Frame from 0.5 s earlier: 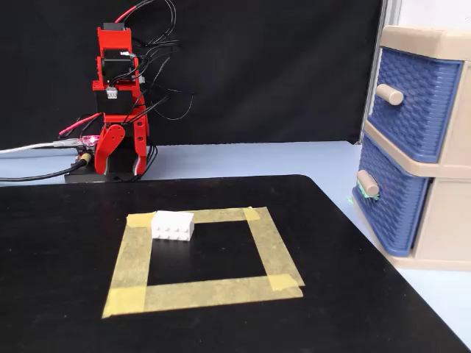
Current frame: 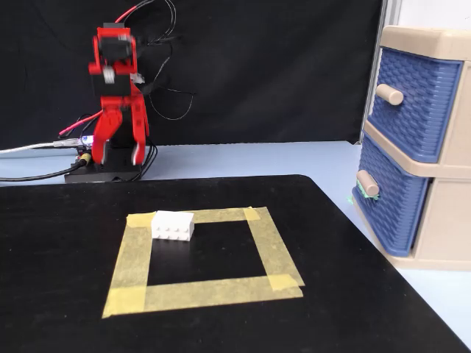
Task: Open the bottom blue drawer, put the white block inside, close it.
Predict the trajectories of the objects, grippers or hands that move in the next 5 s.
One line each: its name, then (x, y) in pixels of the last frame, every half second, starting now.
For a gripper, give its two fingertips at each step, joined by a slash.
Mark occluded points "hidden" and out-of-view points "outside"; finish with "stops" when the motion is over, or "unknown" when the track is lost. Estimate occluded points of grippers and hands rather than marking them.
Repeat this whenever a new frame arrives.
white block: (173, 226) (173, 226) (173, 226) (173, 226) (173, 226) (173, 226) (173, 226) (173, 226) (173, 225) (181, 199) (238, 104)
blue drawer with green-marked handle: (431, 192) (431, 192) (431, 192) (403, 191) (375, 190) (358, 189) stops
red robot gripper: (99, 163)/(137, 164) (226, 182)/(252, 164) (353, 201)/(367, 165) (328, 199)/(340, 170) (302, 197)/(313, 175) (248, 188)/(269, 166) (179, 173)/(209, 156) (154, 183)/(173, 173) (157, 215)/(176, 202) (166, 215)/(190, 199) (216, 120)/(261, 106)

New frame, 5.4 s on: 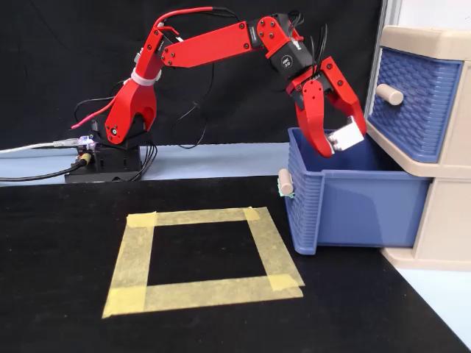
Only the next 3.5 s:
blue drawer with green-marked handle: (358, 189) (358, 189) (394, 190) (432, 192) stops
red robot gripper: (330, 155)/(364, 132) (245, 99)/(284, 85) (287, 177)/(327, 169) (332, 188)/(370, 174) (244, 133)/(284, 129) (135, 164)/(174, 163) (94, 177)/(131, 176) (96, 178)/(132, 176)

